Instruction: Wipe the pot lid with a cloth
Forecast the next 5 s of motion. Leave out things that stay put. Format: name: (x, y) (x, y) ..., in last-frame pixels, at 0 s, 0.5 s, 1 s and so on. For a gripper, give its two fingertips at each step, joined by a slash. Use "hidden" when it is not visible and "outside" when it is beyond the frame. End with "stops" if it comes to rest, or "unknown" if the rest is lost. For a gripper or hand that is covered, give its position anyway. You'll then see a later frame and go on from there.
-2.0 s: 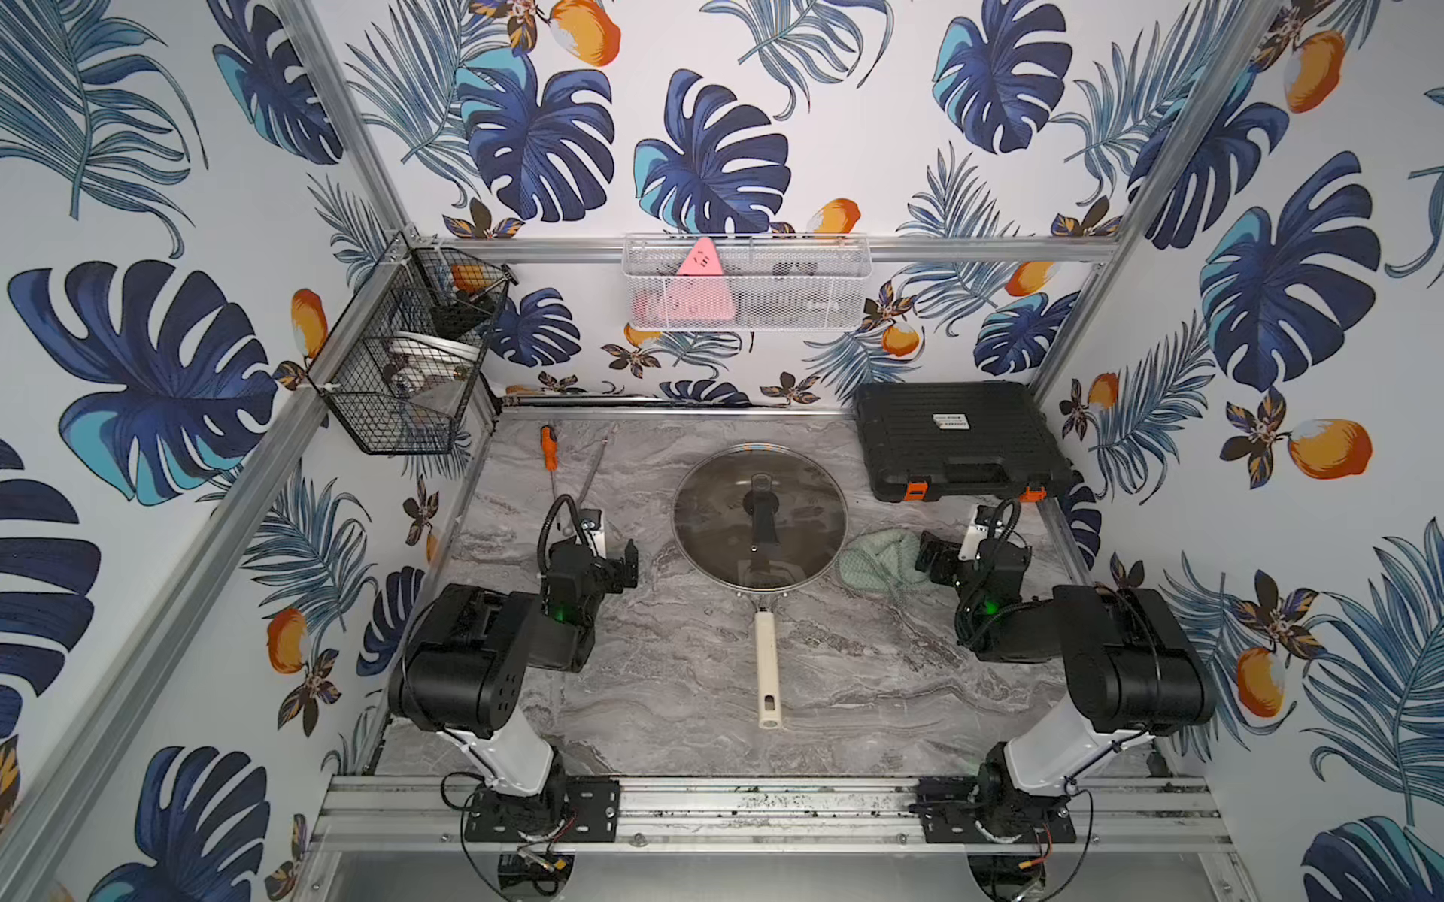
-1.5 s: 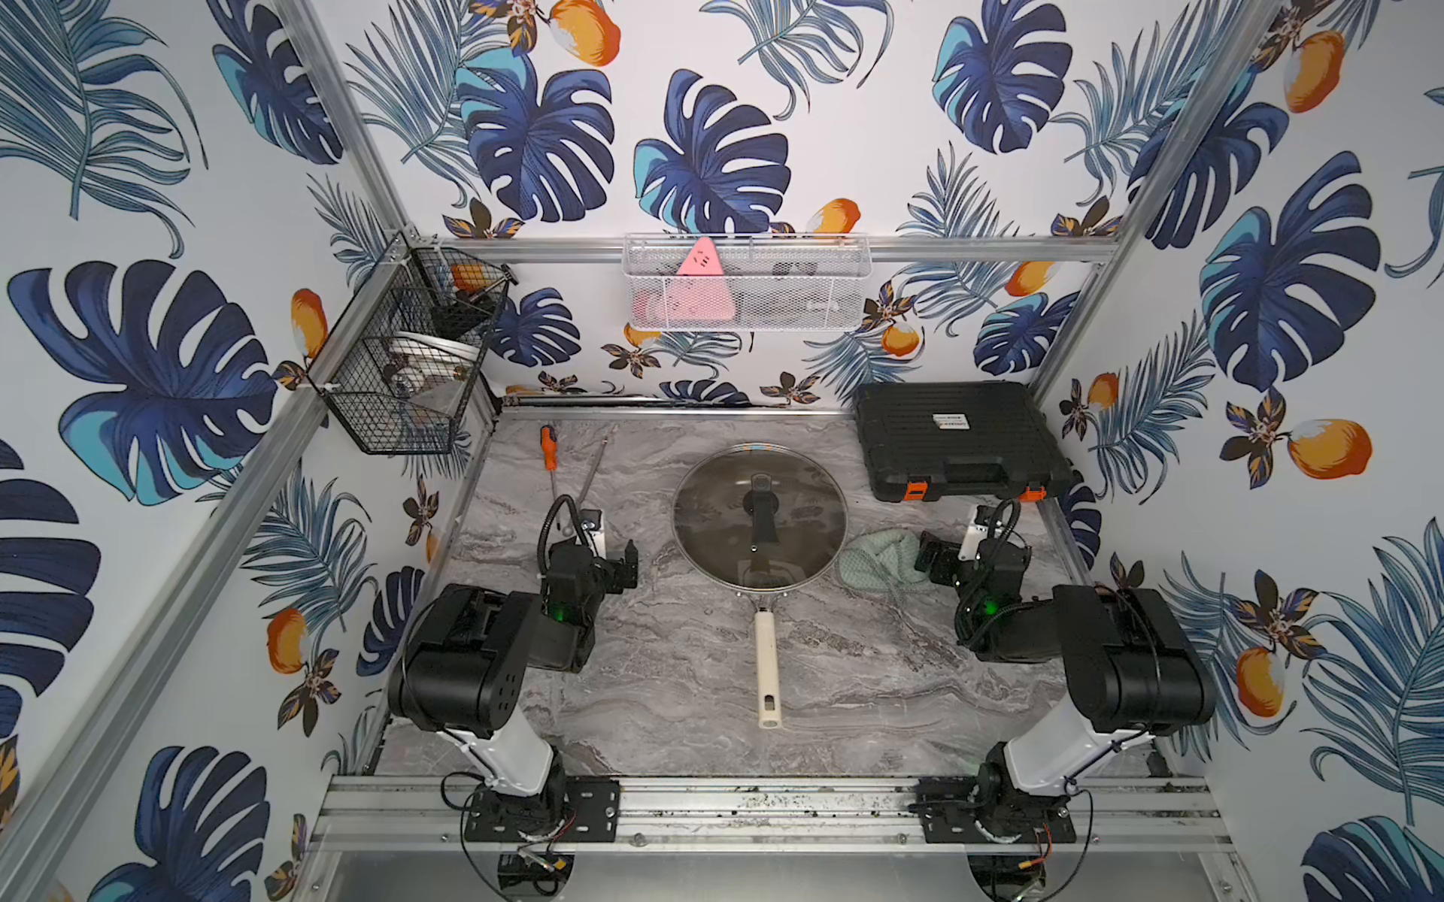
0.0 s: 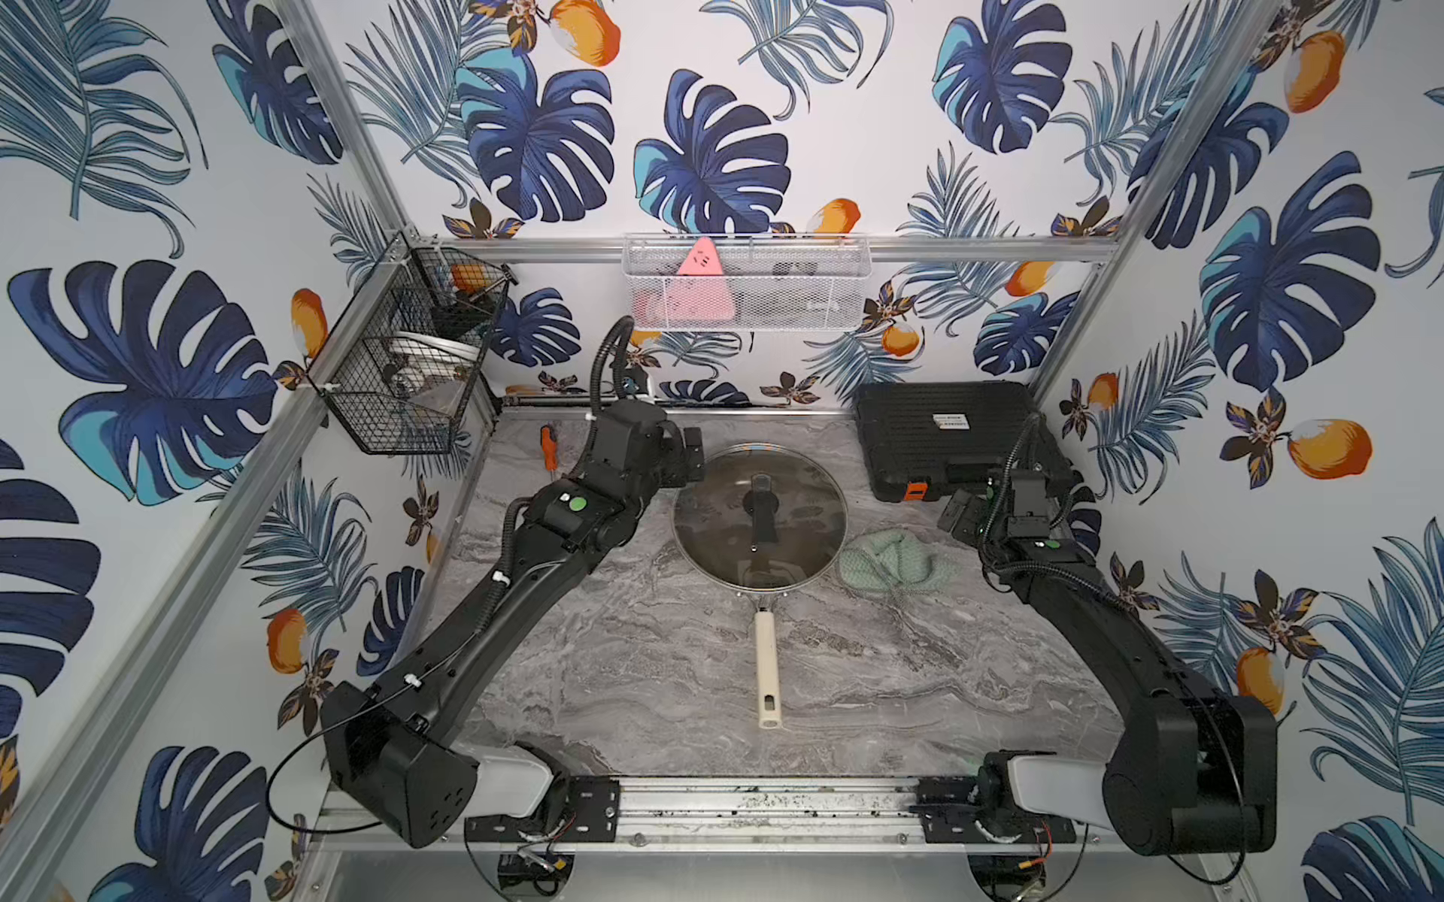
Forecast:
glass pot lid: (760, 516) (760, 516) (760, 516) (760, 516) (760, 516) (760, 516) (759, 515) (758, 510) (720, 505) (688, 519) (688, 525)
robot's left gripper: (628, 439)/(693, 436) (705, 462)/(769, 470) (728, 476)/(787, 484) (737, 484)/(778, 488) (740, 501)/(773, 504) (751, 500)/(769, 501) (749, 499)/(768, 501) (748, 487)/(767, 493) (697, 483)/(717, 492) (675, 497)/(694, 507) (675, 504)/(694, 514)
robot's right gripper: (956, 506)/(1012, 533) (949, 530)/(1006, 557) (943, 547)/(999, 574) (941, 548)/(997, 575) (939, 549)/(995, 576) (938, 550)/(994, 577) (930, 552)/(984, 577) (903, 556)/(955, 574) (878, 561)/(923, 569) (878, 570)/(912, 573) (894, 575)/(898, 575)

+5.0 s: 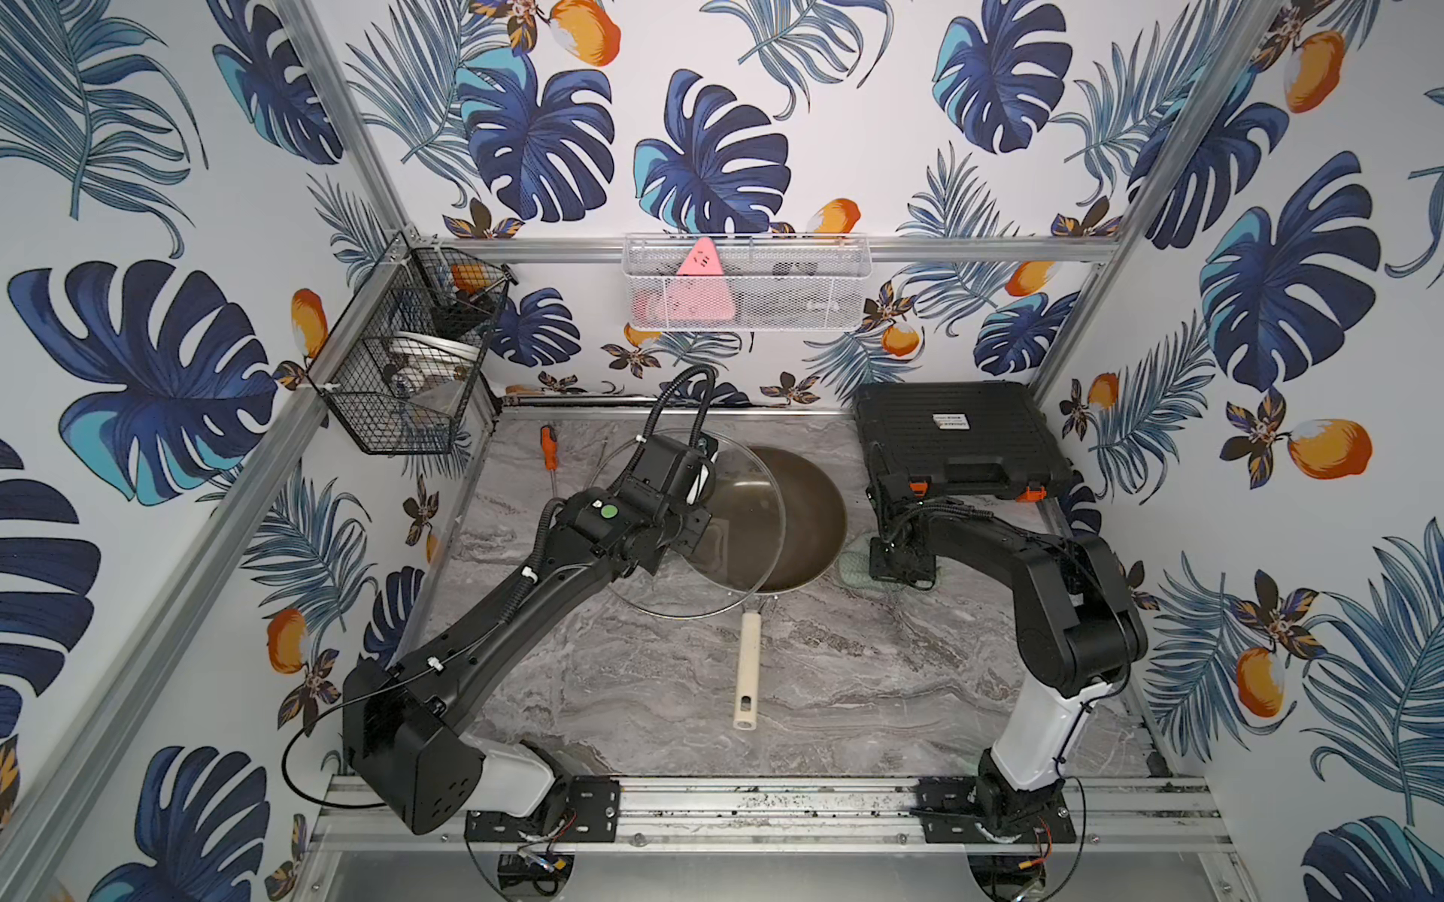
glass pot lid: (688, 525) (704, 519) (736, 469) (724, 406) (732, 412) (736, 415) (733, 410) (731, 417) (732, 407) (733, 397) (737, 371)
green cloth: (887, 564) (905, 496) (891, 456) (844, 458) (803, 416) (769, 404) (756, 388) (754, 372) (751, 362) (747, 352) (748, 374)
robot's left gripper: (675, 504)/(694, 514) (683, 501)/(701, 511) (696, 460)/(709, 461) (697, 413)/(696, 408) (707, 418)/(705, 414) (708, 422)/(708, 417) (709, 414)/(706, 408) (710, 420)/(707, 414) (712, 419)/(707, 412) (710, 410)/(705, 403) (709, 385)/(703, 378)
robot's right gripper: (894, 575)/(898, 575) (920, 505)/(923, 505) (910, 469)/(913, 469) (867, 468)/(869, 468) (823, 422)/(824, 421) (778, 414)/(779, 414) (759, 396)/(760, 395) (745, 372)/(745, 372) (739, 354)/(739, 353) (738, 353)/(739, 353) (737, 373)/(738, 372)

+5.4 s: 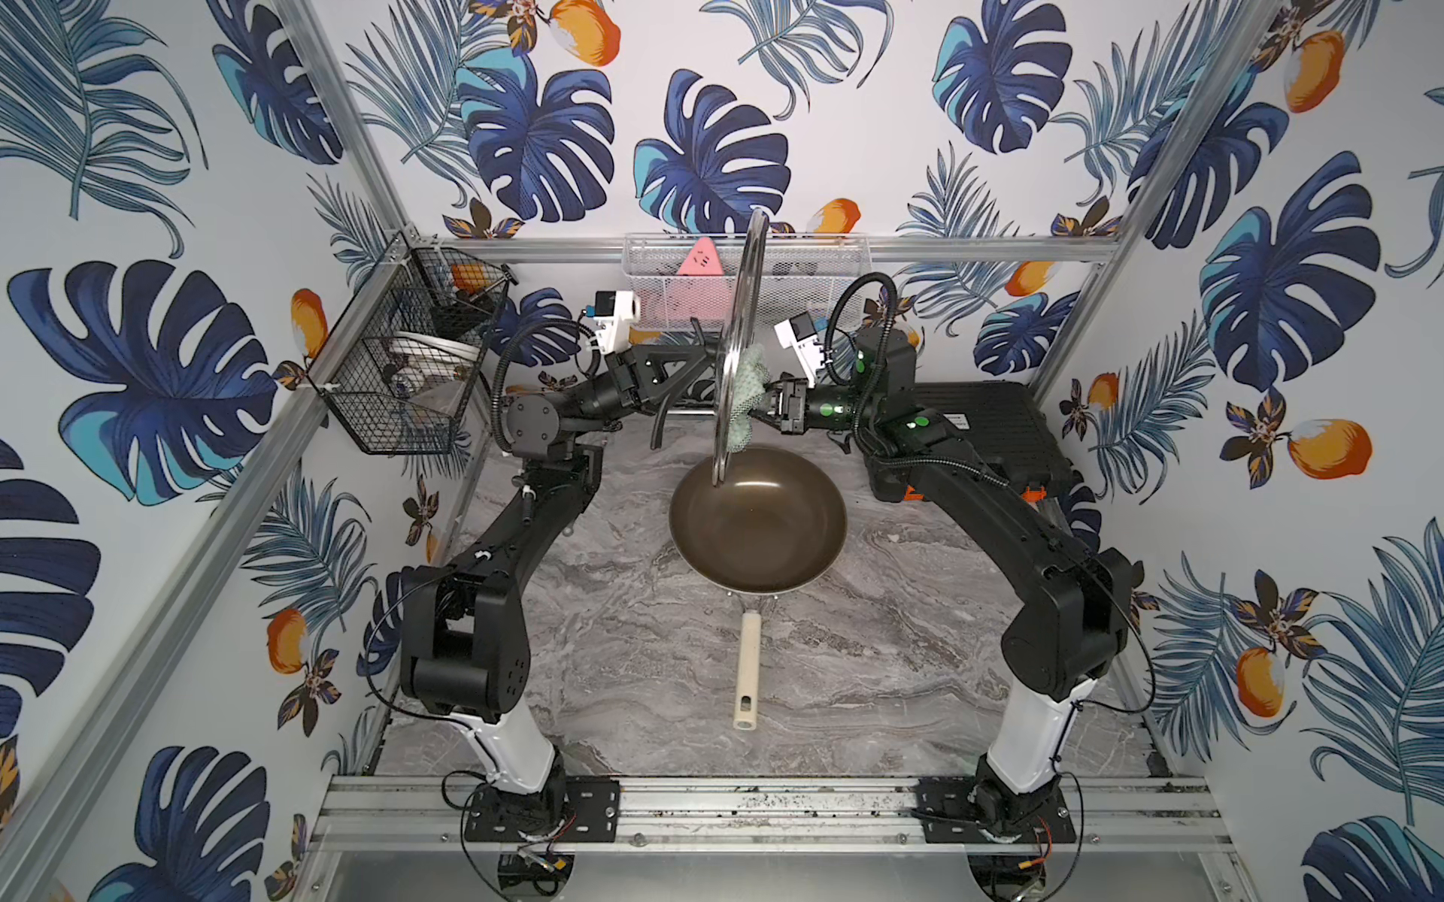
glass pot lid: (740, 347) (736, 349) (728, 355) (726, 364) (726, 374) (729, 363) (738, 350) (734, 357) (732, 368) stops
green cloth: (749, 399) (738, 419) (730, 398) (730, 361) (736, 327) (742, 329) (749, 399) (742, 425) (736, 396) (743, 347) (754, 347)
robot's left gripper: (709, 356)/(703, 351) (707, 357)/(702, 351) (708, 367)/(703, 360) (705, 378)/(700, 370) (704, 391)/(699, 385) (703, 381)/(697, 374) (704, 358)/(698, 352) (705, 365)/(700, 360) (712, 380)/(709, 374) stops
robot's right gripper: (732, 402)/(732, 402) (714, 429)/(715, 429) (710, 415)/(710, 414) (702, 360)/(703, 359) (722, 334)/(722, 334) (726, 340)/(726, 340) (727, 407)/(727, 407) (714, 441)/(714, 441) (715, 412)/(715, 411) (719, 353)/(720, 352) (736, 347)/(736, 347)

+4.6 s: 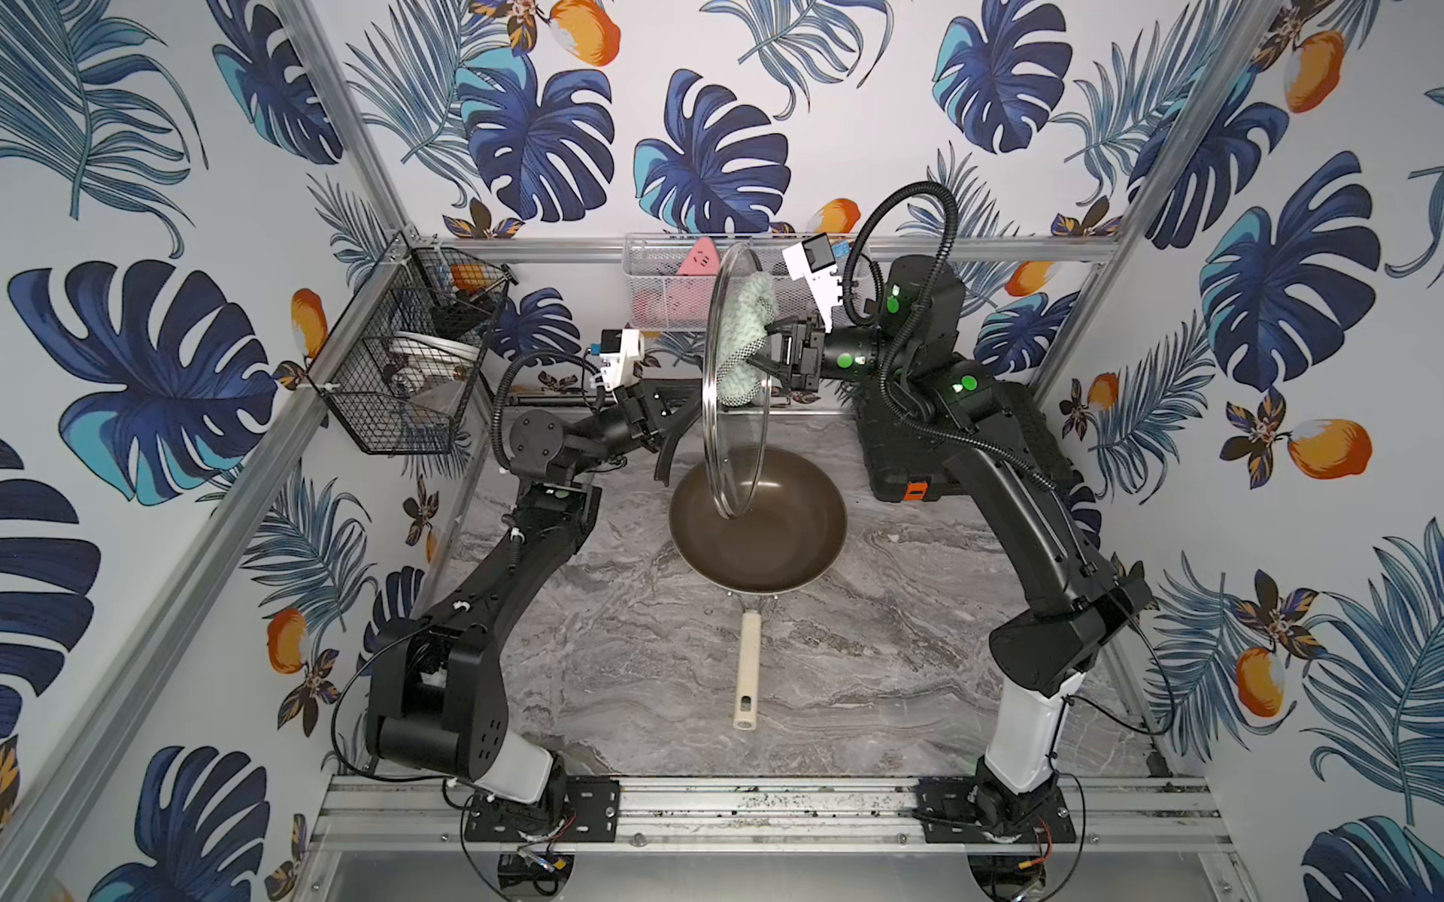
glass pot lid: (738, 379) (740, 370) (745, 365) (745, 368) (745, 368) (747, 365) (748, 383) (738, 423) (718, 479) (719, 501) (718, 505)
green cloth: (747, 336) (756, 350) (751, 419) (751, 388) (753, 379) (757, 423) (774, 444) (813, 398) (806, 414) (778, 482) (763, 510)
robot's left gripper: (714, 392)/(711, 386) (715, 384)/(711, 378) (717, 373)/(713, 369) (719, 382)/(715, 377) (715, 377)/(709, 373) (715, 369)/(710, 365) (717, 390)/(718, 387) (708, 420)/(716, 417) (686, 464)/(703, 467) (704, 480)/(722, 488) (703, 481)/(721, 489)
robot's right gripper: (728, 344)/(728, 343) (735, 361)/(736, 360) (726, 428)/(726, 427) (731, 400)/(731, 399) (741, 373)/(741, 372) (734, 430)/(735, 430) (746, 449)/(746, 448) (795, 387)/(795, 386) (819, 402)/(821, 402) (785, 486)/(788, 485) (777, 508)/(779, 508)

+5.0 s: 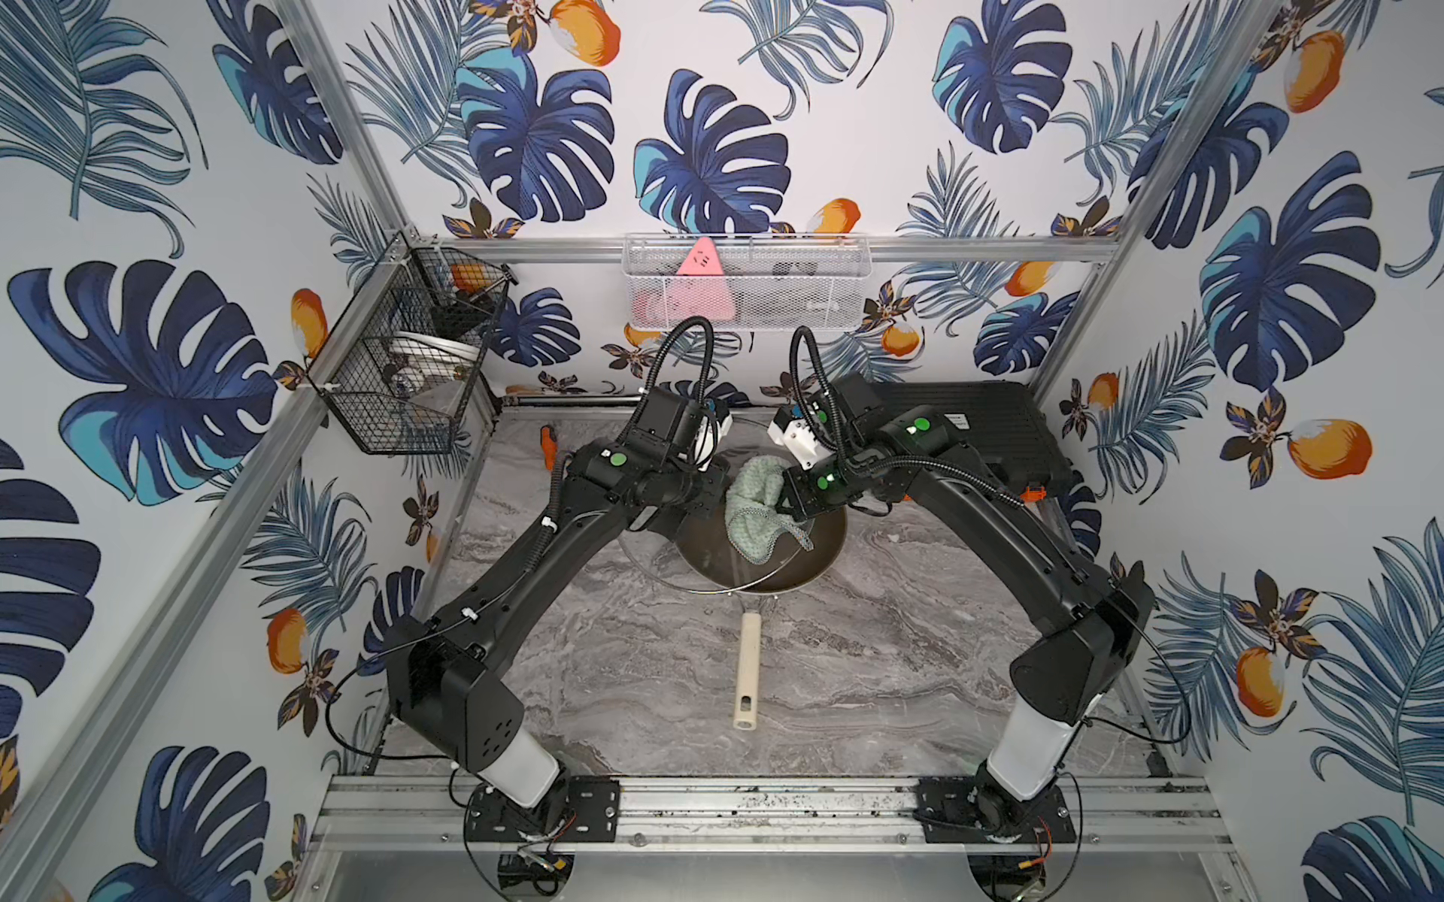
glass pot lid: (718, 505) (722, 503) (722, 505) (722, 510) (722, 509) (720, 505) (722, 506) (726, 513) (732, 536) (735, 534) (724, 507)
green cloth: (763, 510) (726, 564) (733, 548) (762, 491) (756, 498) (735, 538) (739, 523) (761, 495) (763, 482) (758, 457) (773, 484)
robot's left gripper: (703, 481)/(721, 489) (708, 481)/(726, 489) (713, 482)/(731, 490) (706, 480)/(725, 489) (710, 475)/(728, 484) (715, 470)/(734, 478) (711, 476)/(730, 484) (717, 488)/(733, 500) (719, 514)/(732, 530) (723, 509)/(736, 525) (711, 481)/(727, 495)
robot's right gripper: (777, 508)/(779, 508) (741, 569)/(743, 567) (753, 542)/(755, 541) (777, 483)/(779, 483) (770, 500)/(772, 500) (753, 544)/(755, 543) (759, 513)/(762, 513) (776, 489)/(778, 489) (770, 479)/(772, 479) (756, 460)/(759, 460) (796, 504)/(798, 504)

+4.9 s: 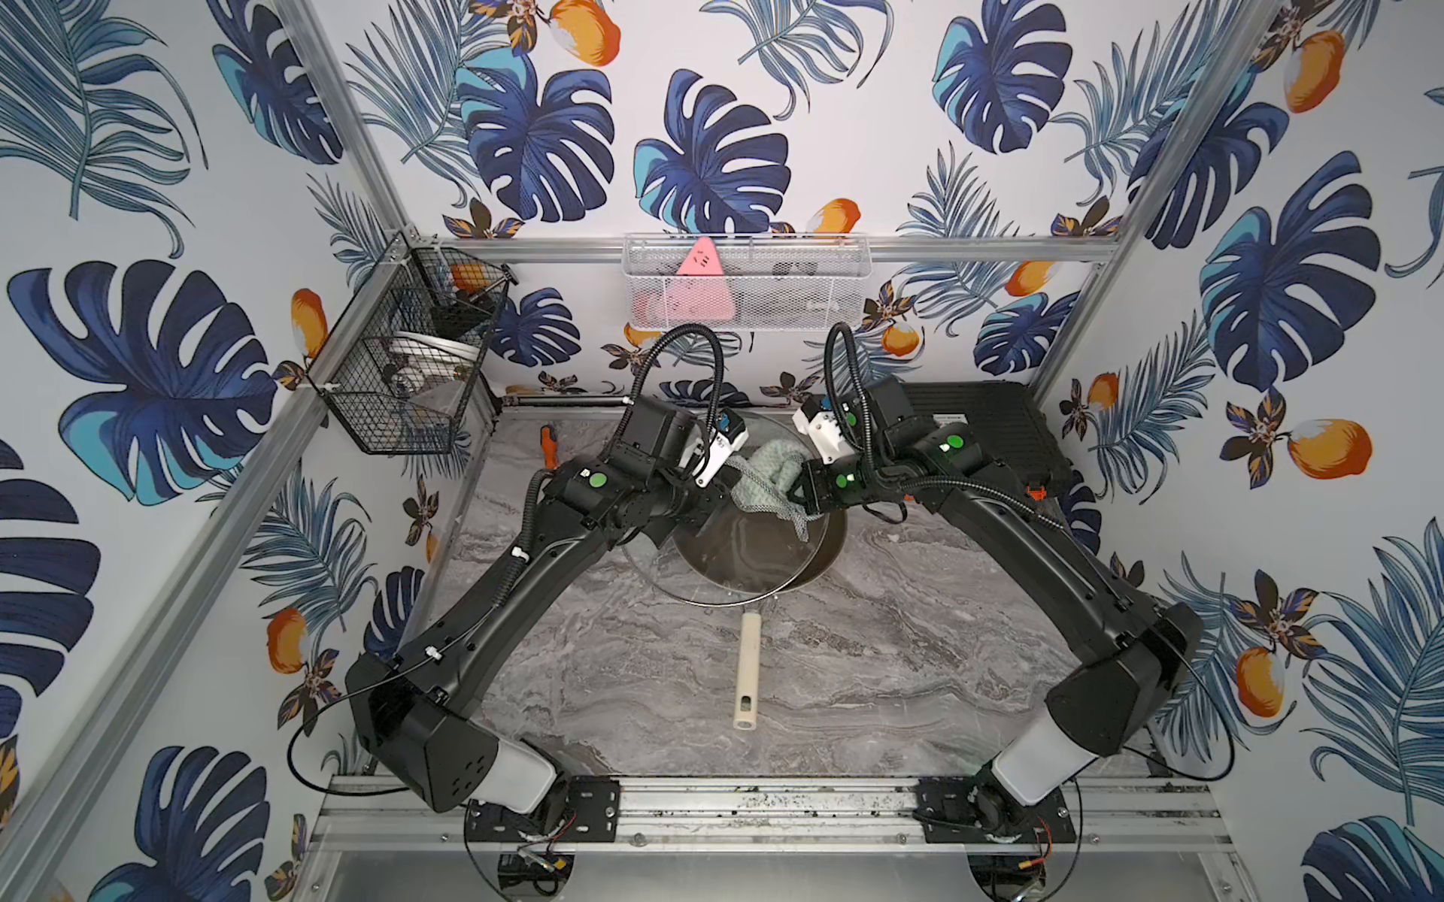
glass pot lid: (724, 507) (724, 506) (725, 514) (727, 529) (728, 526) (738, 543) (749, 566) (760, 572) (770, 566) stops
green cloth: (774, 483) (771, 490) (764, 480) (755, 440) (773, 477) (775, 485) (772, 485) (767, 481) (759, 474) (766, 474) (784, 479)
robot's left gripper: (711, 484)/(727, 497) (715, 473)/(731, 486) (711, 490)/(726, 505) (715, 504)/(729, 519) (716, 502)/(729, 519) (729, 498)/(738, 518) (735, 538)/(739, 561) (758, 544)/(760, 568) (763, 538)/(765, 562) stops
robot's right gripper: (788, 496)/(791, 496) (807, 517)/(810, 517) (780, 479)/(782, 478) (760, 447)/(762, 447) (791, 489)/(794, 489) (812, 516)/(815, 515) (798, 500)/(800, 500) (751, 501)/(753, 501) (742, 500)/(744, 500) (794, 480)/(796, 480) (805, 490)/(807, 490)

